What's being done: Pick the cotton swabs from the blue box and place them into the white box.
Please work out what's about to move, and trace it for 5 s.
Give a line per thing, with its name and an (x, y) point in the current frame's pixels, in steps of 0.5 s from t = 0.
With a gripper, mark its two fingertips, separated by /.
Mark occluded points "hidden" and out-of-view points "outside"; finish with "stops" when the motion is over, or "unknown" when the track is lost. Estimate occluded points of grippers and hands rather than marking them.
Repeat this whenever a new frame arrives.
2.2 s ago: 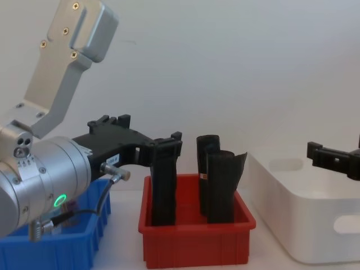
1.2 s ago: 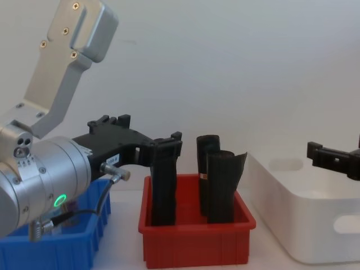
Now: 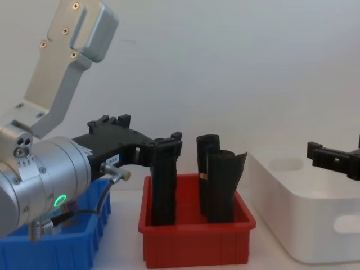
clear swab jar with light blue lid: (45, 223) (45, 223) (45, 223) (45, 223) (45, 223) (45, 223) (47, 220) (51, 214) (59, 198) (74, 165) (102, 153)
left gripper: (125, 120)/(177, 140) (123, 121)/(175, 140) (98, 135)/(150, 151) (65, 158)/(113, 170) (43, 177)/(89, 188) (27, 195)/(71, 204) (25, 199)/(65, 207) (32, 195)/(66, 201) (42, 177)/(73, 183) (58, 139)/(89, 147) (88, 125)/(116, 133)

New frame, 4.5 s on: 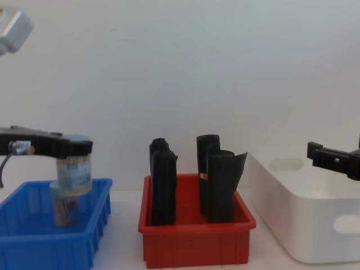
clear swab jar with light blue lid: (74, 165) (102, 153) (130, 141) (157, 129) (159, 128) (161, 128) (163, 127) (163, 127) (161, 128) (162, 128) (184, 121)
left gripper: (58, 139)/(89, 147) (88, 125)/(116, 133) (117, 112)/(144, 119) (147, 98)/(172, 105) (149, 97)/(174, 105) (151, 96)/(176, 104) (152, 96)/(178, 103) (152, 96)/(178, 103) (151, 95)/(178, 104) (148, 95)/(180, 104) (146, 94)/(181, 105)
right gripper: (312, 150)/(359, 141) (305, 151)/(355, 141) (299, 152)/(349, 141) (292, 153)/(344, 141) (243, 155)/(292, 140) (193, 156)/(241, 139) (158, 154)/(204, 137) (143, 146)/(189, 131) (139, 146)/(178, 134) (141, 145)/(178, 134) (162, 138)/(200, 129)

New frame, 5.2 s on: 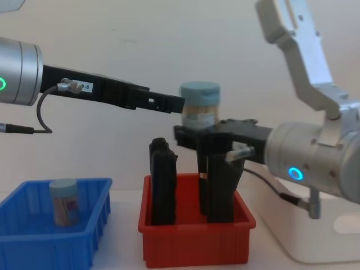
clear swab jar with light blue lid: (200, 116) (278, 111) (333, 125) (322, 164) (311, 203) (307, 218) stops
left gripper: (146, 94)/(181, 105) (146, 94)/(181, 105) (146, 94)/(181, 105) (146, 94)/(181, 105) (146, 94)/(181, 105) (146, 94)/(181, 105) (146, 94)/(181, 105) (146, 95)/(181, 106) (144, 100)/(182, 113) (140, 109)/(182, 126) (134, 115)/(181, 135)
right gripper: (178, 134)/(217, 125) (255, 127)/(295, 121) (309, 139)/(351, 135) (300, 157)/(339, 152) (291, 174)/(328, 169) (285, 177)/(323, 171) (290, 152)/(332, 145) (299, 127)/(343, 122) (306, 122)/(352, 118) (310, 135)/(358, 128) (312, 145)/(359, 137)

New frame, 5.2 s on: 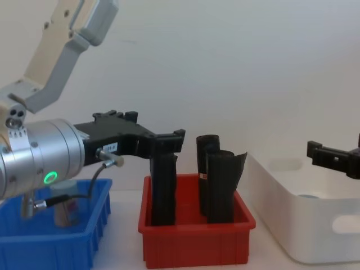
black roll of garbage bags: (221, 196) (221, 196) (221, 196) (221, 196) (221, 196) (221, 196) (221, 196) (220, 192) (219, 178) (242, 135) (286, 110)
left gripper: (132, 117)/(180, 137) (126, 120)/(178, 139) stops
right gripper: (312, 149)/(359, 140) (312, 150)/(359, 140) (308, 152)/(358, 142) (294, 156)/(343, 145) (263, 164)/(308, 150) (228, 173)/(270, 156) (207, 178)/(245, 163) (199, 174)/(232, 165) (201, 159)/(231, 149) (226, 110)/(257, 105) (269, 84)/(305, 81)

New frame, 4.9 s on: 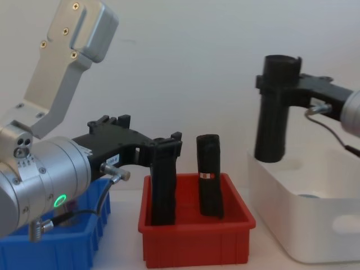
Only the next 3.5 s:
black roll of garbage bags: (276, 109) (325, 116) (357, 141) (354, 171) (350, 200) (347, 224) stops
right gripper: (260, 82)/(295, 79) (307, 89)/(344, 87) (340, 113)/(359, 110) (341, 121)/(359, 118) (341, 129)/(359, 126) (341, 135)/(359, 132) stops

